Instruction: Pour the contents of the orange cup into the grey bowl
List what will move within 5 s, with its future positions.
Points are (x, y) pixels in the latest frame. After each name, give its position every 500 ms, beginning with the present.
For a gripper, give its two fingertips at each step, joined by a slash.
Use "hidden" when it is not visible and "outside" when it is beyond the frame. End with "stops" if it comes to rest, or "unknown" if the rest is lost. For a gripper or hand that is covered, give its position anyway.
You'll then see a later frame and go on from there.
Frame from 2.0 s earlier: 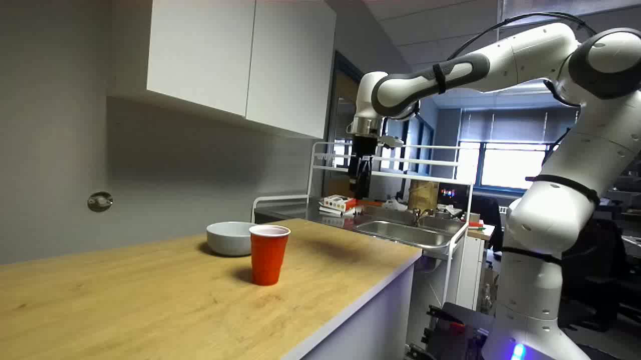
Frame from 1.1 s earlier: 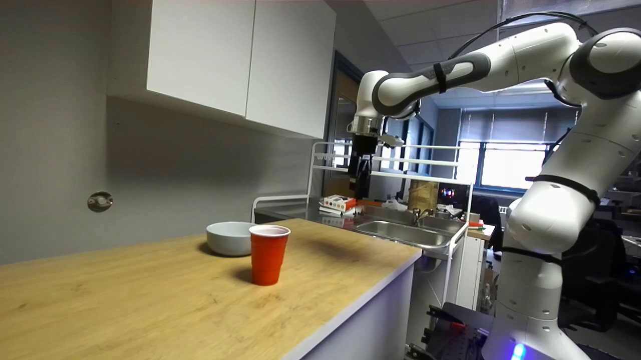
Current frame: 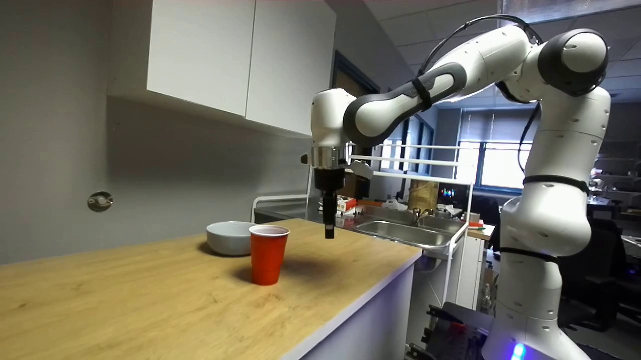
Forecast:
orange plastic cup: (268, 254) (268, 254) (268, 254) (268, 254) (268, 253) (268, 251) (255, 250) (232, 250) (194, 255) stops
gripper: (330, 224)/(329, 235) (307, 230)/(310, 248) (289, 227)/(295, 249) (278, 238)/(285, 261) (272, 250)/(276, 266) (271, 254)/(272, 255) (261, 247)/(261, 250) (234, 250)/(234, 252) (197, 243)/(197, 245) (186, 202)/(186, 203) (204, 196)/(204, 202)

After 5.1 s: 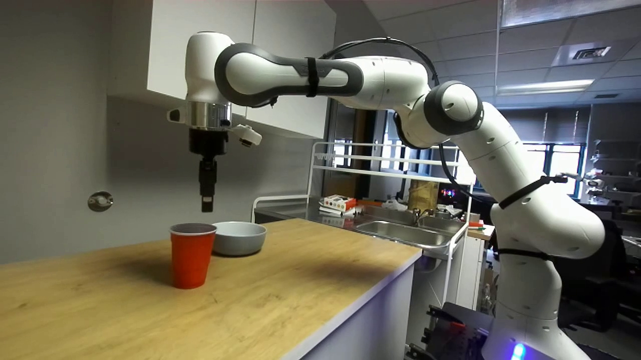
orange plastic cup: (191, 255) (191, 255) (191, 255) (195, 254) (201, 254) (205, 248) (198, 221) (203, 204) (215, 195) (220, 195) (222, 196)
gripper: (208, 200)/(208, 208) (206, 216)/(206, 227) (204, 240)/(206, 250) (210, 255)/(211, 262) (207, 257)/(207, 258) (208, 255)/(208, 256) (202, 230)/(202, 230) (196, 196)/(196, 196) (217, 192)/(218, 192) (225, 195)/(226, 195) (233, 198)/(234, 198)

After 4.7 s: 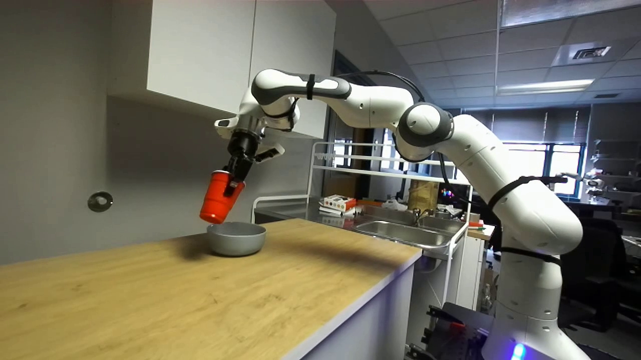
orange plastic cup: (220, 197) (223, 195) (225, 194) (225, 191) (220, 185) (215, 179) (212, 172) (210, 173) (209, 176) (209, 174) (208, 171)
gripper: (226, 197)/(227, 196) (239, 199)/(241, 198) (238, 195)/(239, 194) (233, 188)/(235, 187) (229, 180)/(230, 179) (220, 176)/(221, 175) (217, 167)/(219, 166) (215, 165)/(216, 164) (215, 172)/(216, 171) (215, 166)/(216, 165) (214, 165)/(215, 163)

